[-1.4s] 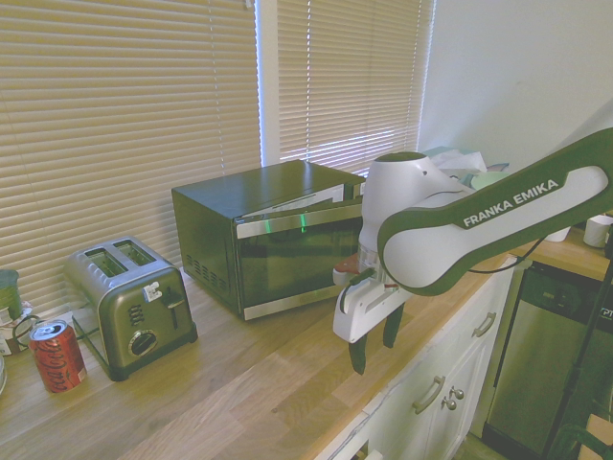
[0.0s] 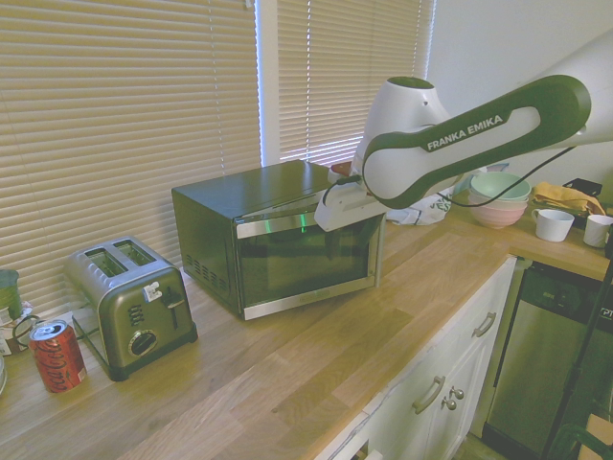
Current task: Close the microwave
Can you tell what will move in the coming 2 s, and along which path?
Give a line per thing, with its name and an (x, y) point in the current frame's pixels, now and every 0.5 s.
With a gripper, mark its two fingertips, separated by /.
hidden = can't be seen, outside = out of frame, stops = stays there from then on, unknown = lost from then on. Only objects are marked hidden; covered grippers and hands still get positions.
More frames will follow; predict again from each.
microwave door: (311, 259) (311, 259) (304, 252) (298, 249) (297, 248)
robot gripper: (331, 259)/(365, 241) (334, 238)/(367, 224) (315, 227)/(346, 214) (306, 229)/(338, 215) (301, 243)/(334, 228)

